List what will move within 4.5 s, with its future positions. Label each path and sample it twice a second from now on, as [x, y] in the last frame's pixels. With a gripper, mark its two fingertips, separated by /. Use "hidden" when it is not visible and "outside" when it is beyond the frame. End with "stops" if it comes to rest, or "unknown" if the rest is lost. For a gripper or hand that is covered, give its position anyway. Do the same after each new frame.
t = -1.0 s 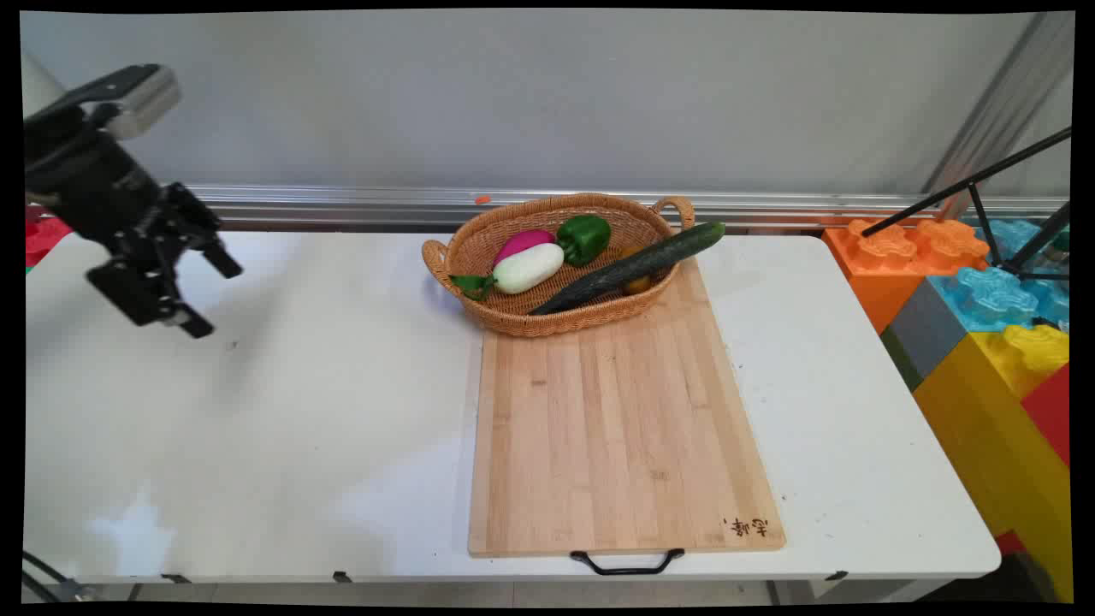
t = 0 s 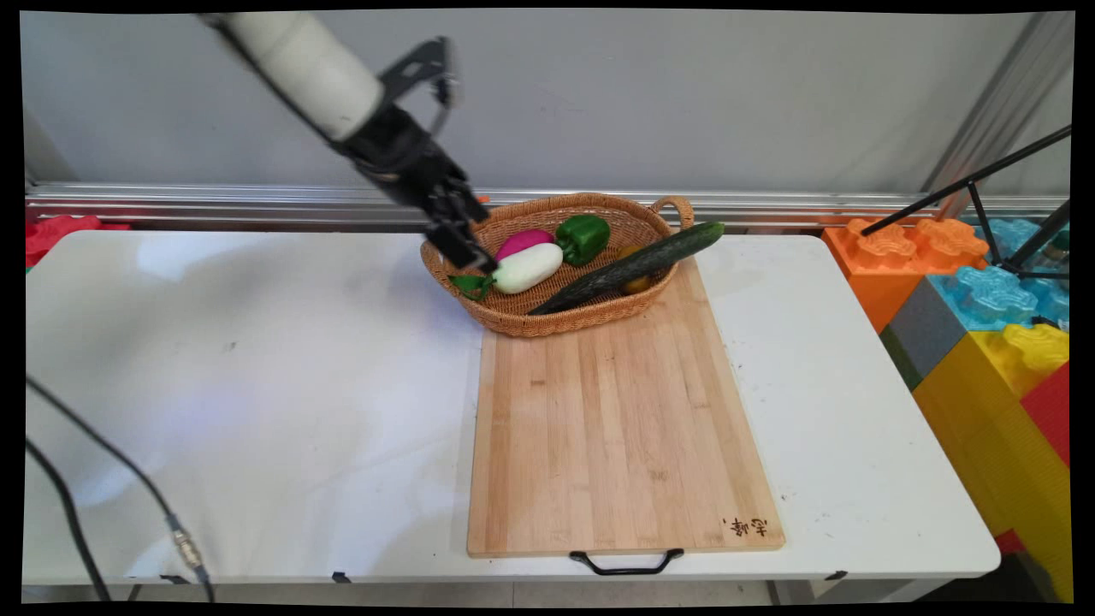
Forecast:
long dark green cucumber: [630, 269] [630, 269] [630, 269] [633, 250] [637, 231] [640, 217] [647, 257] [626, 311] [617, 349] [612, 381]
black robot gripper: [489, 270]/[481, 217] [565, 283]/[563, 244] [604, 296]/[590, 260] [614, 283]/[600, 246] [625, 270]/[609, 232] [635, 261]/[618, 222] [635, 306]/[616, 260] [611, 362]/[598, 315] [608, 389]/[597, 347] [605, 407]/[596, 367]

